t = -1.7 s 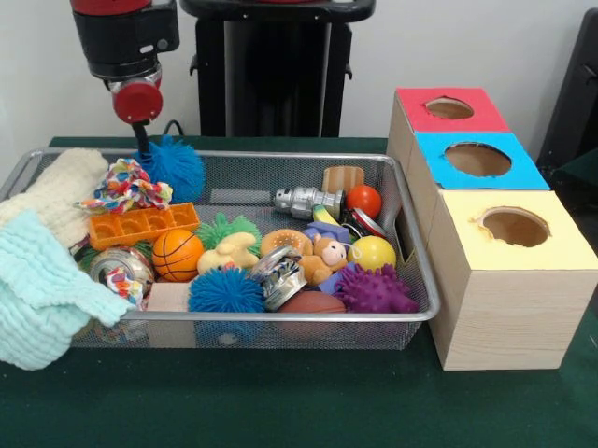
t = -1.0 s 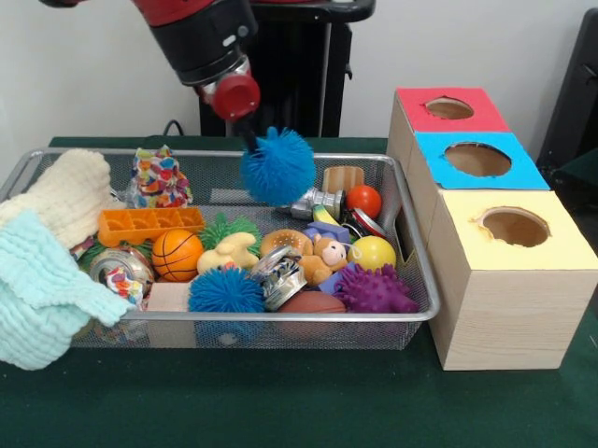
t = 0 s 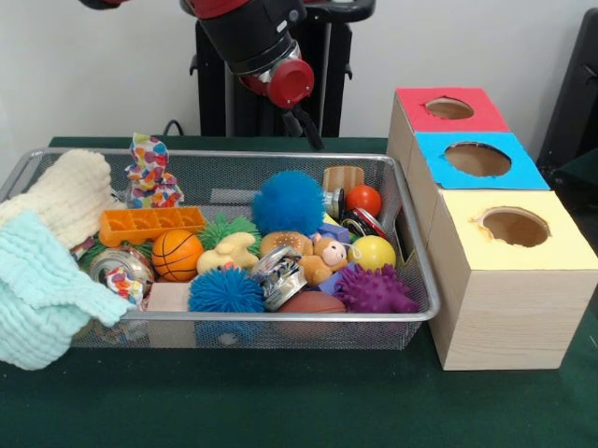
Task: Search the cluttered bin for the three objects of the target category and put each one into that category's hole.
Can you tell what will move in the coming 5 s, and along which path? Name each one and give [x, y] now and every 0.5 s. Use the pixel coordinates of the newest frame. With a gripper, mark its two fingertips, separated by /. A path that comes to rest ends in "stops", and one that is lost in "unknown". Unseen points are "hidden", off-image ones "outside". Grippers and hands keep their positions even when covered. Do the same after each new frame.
blue spiky ball: [289, 205] [274, 210] stops
colorful crumpled paper: [152, 176] [148, 176] [146, 176] [145, 176] [138, 184] [131, 184] [127, 185] hidden hidden [105, 211] [107, 205]
crushed clear plastic bottle: [138, 197] [138, 197] [138, 197] [138, 197] [144, 195] [146, 195] [148, 196] [199, 199] [224, 201] stops
orange toy brick: [151, 226] [151, 226] [151, 226] [151, 226] [151, 226] [153, 226] [155, 225] [162, 225] [165, 225] [167, 224] [171, 222]
gripper: [313, 146]/[296, 137] [297, 112]/[275, 101] [246, 122]/[220, 108] [195, 152]/[168, 138] [167, 183]/[140, 169] [160, 199]/[136, 185] [146, 208]/[124, 193] [115, 242]/[95, 225] [117, 239]/[117, 239] [118, 239]/[118, 239] [128, 234]/[125, 230]

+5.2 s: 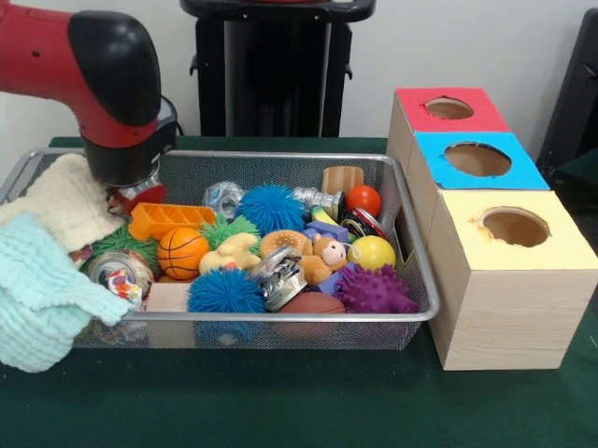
gripper: [138, 234]/[121, 215] [138, 194]/[120, 176] [168, 153]/[152, 136] [203, 160]/[189, 144] [220, 170]/[208, 154] [220, 170]/[208, 154] [224, 170]/[208, 154] [244, 168]/[222, 153] [224, 171]/[204, 155] [214, 175]/[195, 159] [223, 194]/[204, 179]

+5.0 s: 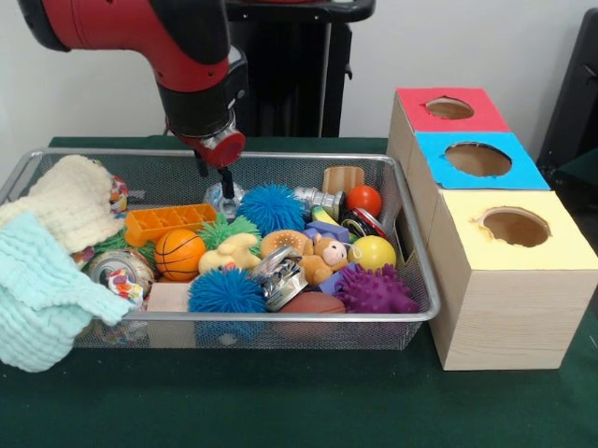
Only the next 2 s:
crushed clear plastic bottle: [225, 201] [226, 203] [230, 203] [237, 196] [237, 192]
gripper: [223, 194]/[204, 179] [235, 205]/[216, 191] [228, 212]/[210, 196] [229, 234]/[212, 217] [230, 233]/[214, 213]

